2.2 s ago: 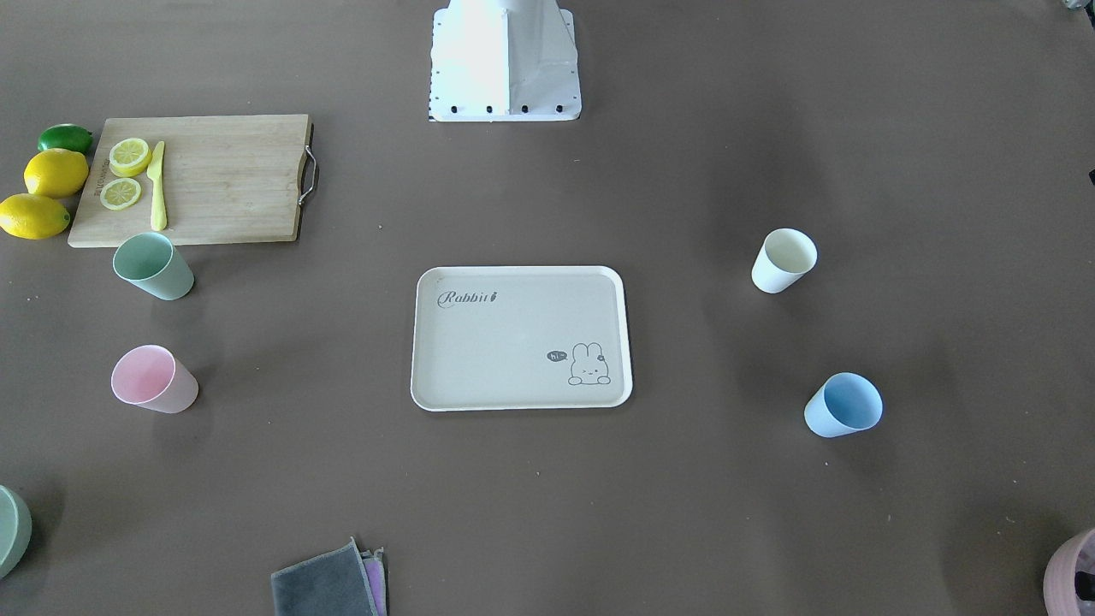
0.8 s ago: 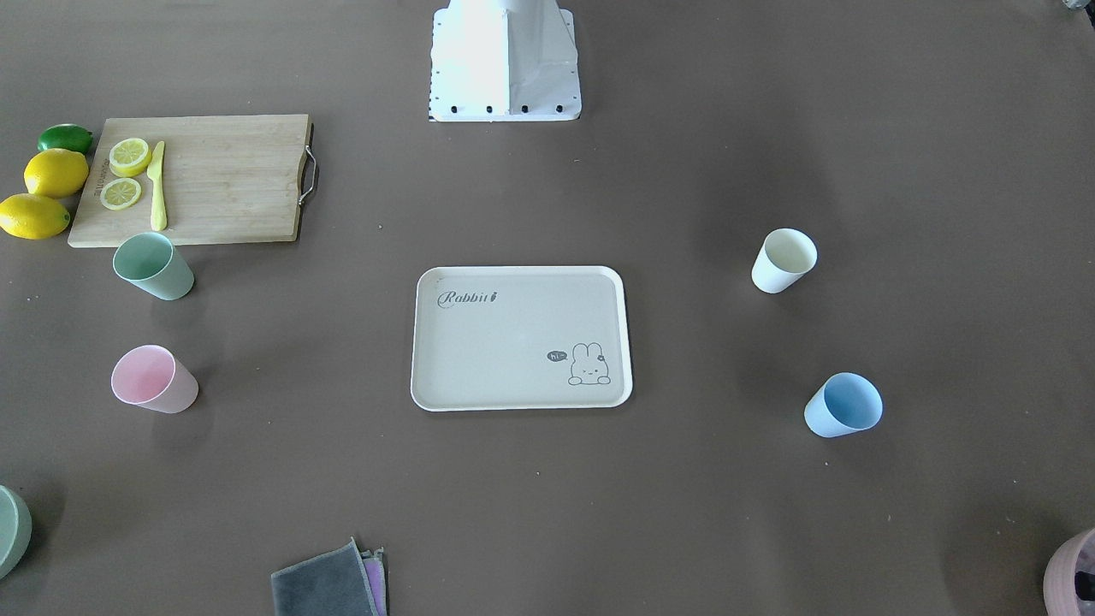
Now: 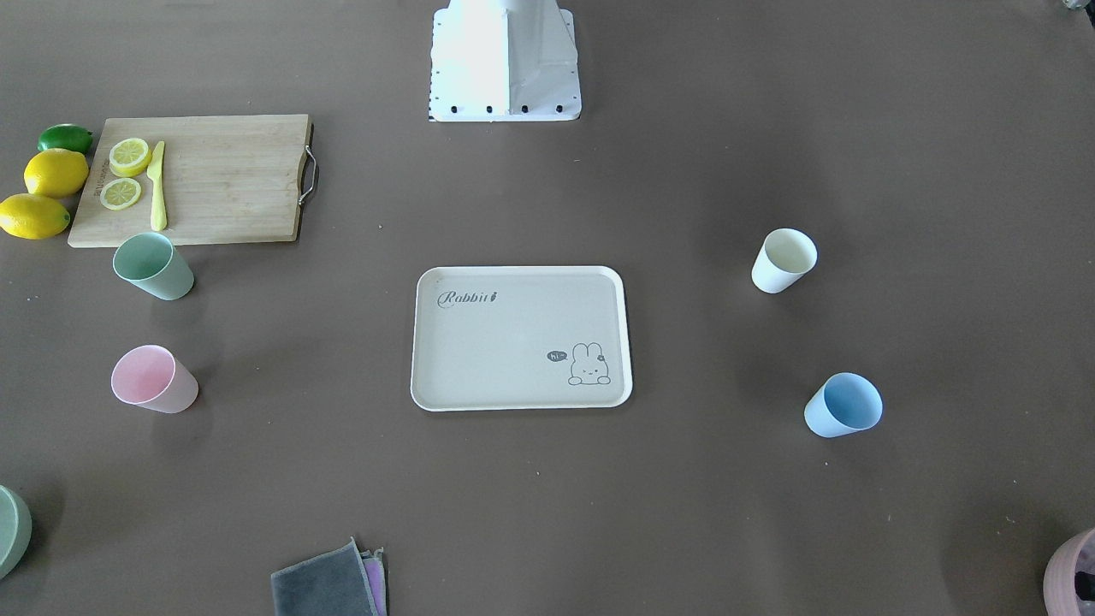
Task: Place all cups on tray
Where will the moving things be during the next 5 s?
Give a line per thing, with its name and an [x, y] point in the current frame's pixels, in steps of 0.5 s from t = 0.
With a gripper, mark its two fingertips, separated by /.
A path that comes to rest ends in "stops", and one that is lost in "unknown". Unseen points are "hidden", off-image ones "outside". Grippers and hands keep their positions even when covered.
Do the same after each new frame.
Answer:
blue cup: [843, 406] [843, 406] [843, 406] [843, 406] [844, 405] [845, 404] [743, 373] [637, 342] [594, 343] stops
robot's left gripper: outside outside/[1047, 268] [1019, 382]/[952, 361] [940, 415]/[874, 399] [916, 420]/[860, 405] [868, 414]/[862, 412] [824, 396]/[822, 395] [665, 338]/[662, 337] [617, 346]/[615, 346] [628, 354]/[613, 351] [722, 362]/[657, 349]
robot's right gripper: outside outside outside outside outside outside outside outside outside outside [9, 250]/outside

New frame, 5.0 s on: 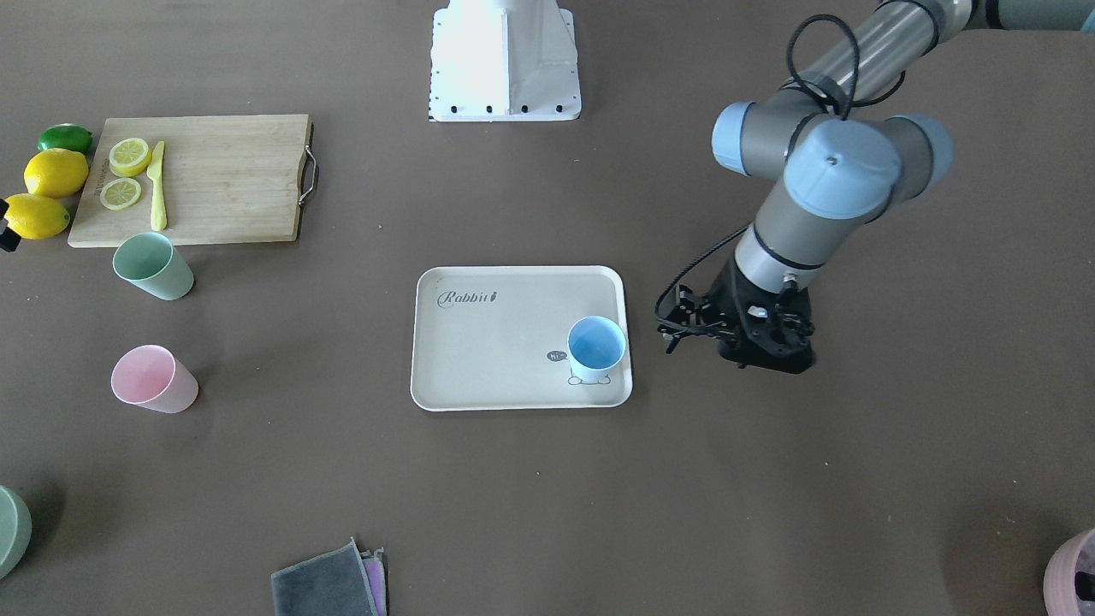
green cup: [152, 265] [152, 265] [152, 265] [176, 267] [225, 271] [274, 275] [332, 280] [403, 287] [462, 292] stops
robot's left gripper: [736, 362]/[671, 347] [954, 356]/[881, 331] [986, 348]/[912, 322] [985, 348]/[912, 322] [985, 349]/[911, 323] [984, 349]/[910, 324] [982, 350]/[909, 325] [979, 349]/[906, 325] [978, 347]/[906, 323] [965, 303]/[895, 285] [893, 254]/[835, 240]
robot's right gripper: [15, 246]/outside [101, 213]/[31, 214] [125, 252]/[58, 255] [148, 265]/[92, 266] [145, 268]/[134, 268] [203, 276]/[201, 276] [352, 276]/[350, 276] [436, 283]/[434, 283] [453, 284]/[423, 276] [386, 283]/[321, 267] [206, 303]/[131, 295]

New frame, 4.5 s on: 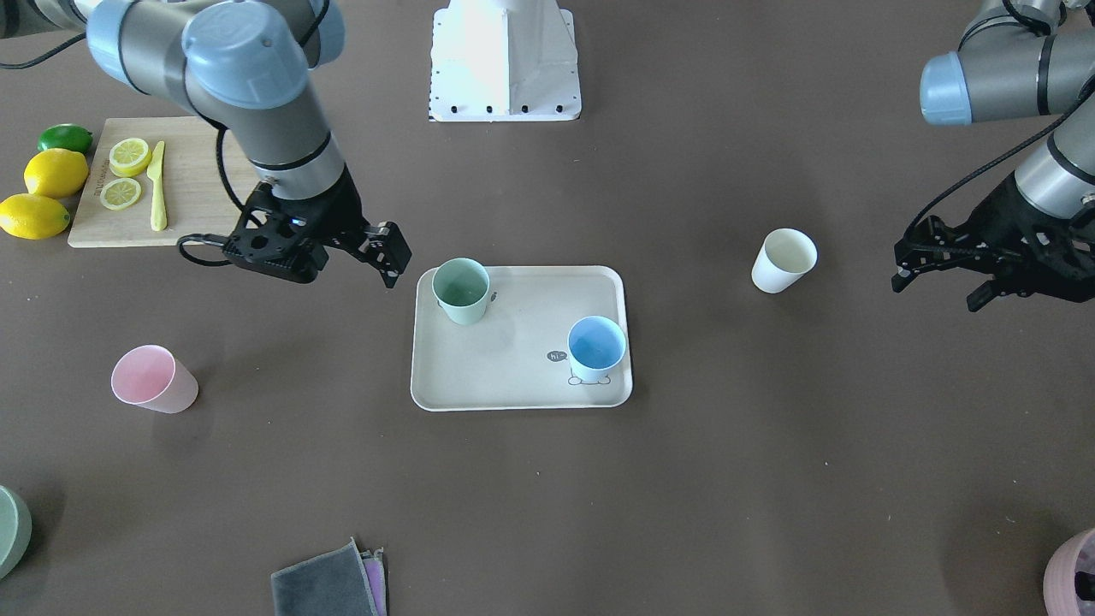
white cup: [784, 260] [784, 260] [784, 260] [782, 260] [781, 260] [705, 259] [611, 258] [588, 270] [578, 280] stops
robot's left gripper: [966, 307]/[896, 289] [897, 255]/[839, 241] [864, 257]/[808, 246] [841, 266]/[793, 257] [803, 267]/[790, 264] [744, 263]/[742, 262] [627, 262]/[625, 261] [602, 278]/[599, 277] [621, 280]/[594, 276] [802, 259]/[732, 244] [937, 264]/[865, 239]
robot's right gripper: [395, 282]/[331, 266] [216, 302]/[141, 294] [102, 301]/[20, 300] [78, 298]/outside [63, 299]/outside [25, 306]/outside [6, 313]/outside [6, 314]/outside [8, 316]/outside [40, 329]/outside [95, 359]/[18, 365]

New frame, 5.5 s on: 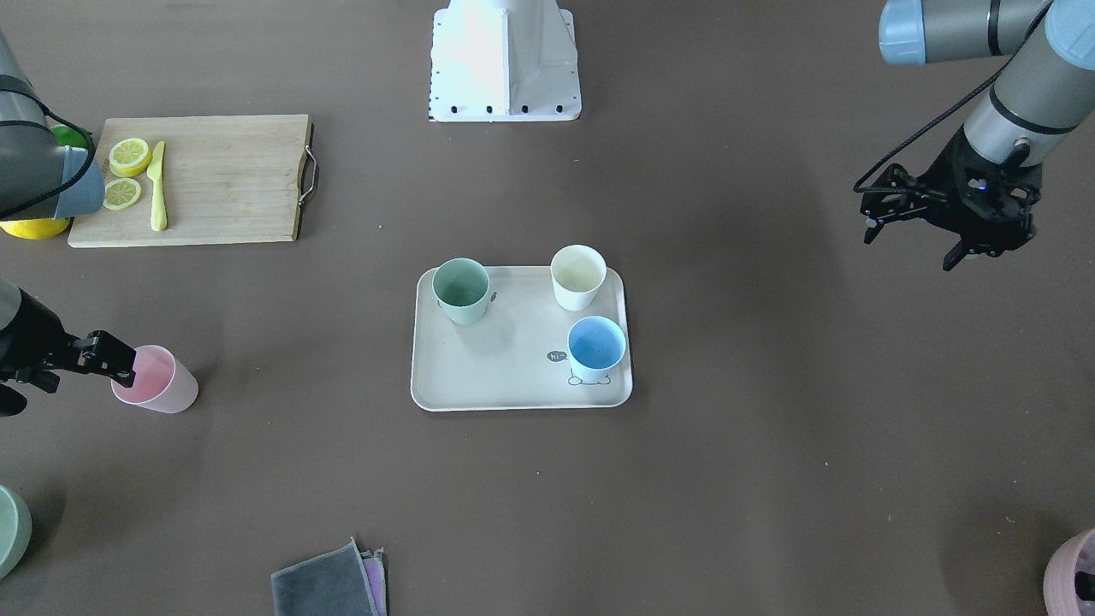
pink cup: [154, 378] [173, 382] [192, 385] [263, 376] [390, 353] [429, 351] [440, 351] stops
robot's left gripper: [942, 265]/[870, 240] [943, 265]/[870, 240] [942, 268]/[870, 243] [941, 270]/[870, 246] [941, 272]/[870, 247] [938, 274]/[866, 250] [946, 274]/[874, 252] [1060, 253]/[982, 235] outside outside outside
robot's right gripper: [131, 379]/[61, 384] [156, 377]/[104, 380] [155, 385]/[153, 385] [259, 384]/[257, 384] [389, 350]/[387, 350] [423, 344]/[418, 342] [426, 370]/[369, 353] [242, 362]/[162, 354] outside outside outside

